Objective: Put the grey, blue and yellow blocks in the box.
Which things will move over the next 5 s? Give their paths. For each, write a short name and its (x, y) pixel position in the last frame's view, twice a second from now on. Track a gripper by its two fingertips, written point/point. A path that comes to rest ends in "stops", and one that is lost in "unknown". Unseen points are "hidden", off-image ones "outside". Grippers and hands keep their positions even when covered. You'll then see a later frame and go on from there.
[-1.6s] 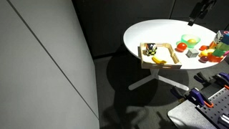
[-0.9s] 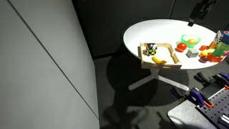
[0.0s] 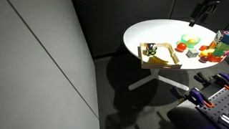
gripper: (202, 23)/(192, 26) (204, 27)/(195, 30) (205, 32)/(195, 35) (203, 35)/(193, 38) (203, 34)/(193, 37) (203, 36)/(193, 39) (204, 42)/(194, 45) (206, 44)/(195, 47) (206, 46)/(194, 49) (205, 47)/(193, 50) (204, 49)/(192, 52)

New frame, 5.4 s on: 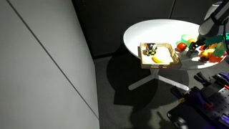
grey block: (192, 53) (193, 53) (193, 53) (190, 49) (188, 44) (181, 43) (175, 43) (172, 46) (171, 49) (168, 53) (164, 57)
gripper: (203, 50)/(192, 53) (202, 51)/(191, 54) (199, 52)/(192, 54) (199, 47)/(192, 49) (195, 43)/(188, 45) (187, 41)/(181, 43) (181, 41)/(175, 43) (178, 44)/(172, 46) (177, 48)/(171, 50) (179, 48)/(170, 51) (181, 48)/(171, 51)

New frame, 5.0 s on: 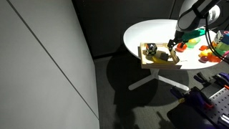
gripper: (181, 48)/(171, 51) (185, 45)/(174, 47) (191, 41)/(180, 44) (199, 39)/(187, 41) (210, 34)/(198, 37) (221, 30)/(209, 34) (228, 30)/(216, 34) outside/(221, 34) outside/(226, 35) outside outside

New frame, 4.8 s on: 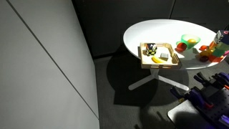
blue block: (227, 39) (227, 39) (227, 39) (227, 39) (227, 39) (227, 39) (227, 39) (224, 38) (217, 37) (209, 37) (201, 37)
gripper: outside outside outside outside outside outside outside outside (228, 34)/(224, 37) (218, 34)/(214, 37) (207, 34)/(203, 37)

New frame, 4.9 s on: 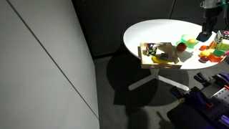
blue block: (204, 37) (193, 39) (182, 42) (175, 46) (171, 48) (169, 49) (168, 53) stops
gripper: (210, 34)/(206, 37) (198, 36)/(193, 39) (187, 39)/(182, 42) (180, 43)/(176, 46) (176, 46)/(171, 49) (174, 46)/(169, 49) (175, 44)/(167, 49) (181, 43)/(172, 47) (191, 41)/(182, 46) (202, 40)/(194, 45) (210, 39)/(203, 44)

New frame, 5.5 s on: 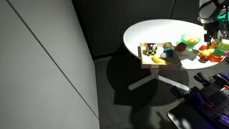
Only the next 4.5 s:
yellow block: (224, 45) (224, 45) (224, 45) (223, 45) (223, 44) (221, 43) (213, 42) (197, 40) (185, 40) (176, 43)
gripper: (216, 39)/(210, 45) (221, 39)/(215, 45) (226, 39)/(220, 45) (228, 40)/(224, 46) (228, 42)/(226, 46) (227, 39)/(224, 43) (216, 39)/(212, 42) (201, 38)/(198, 41) (189, 38)/(185, 41) (180, 41)/(176, 43)

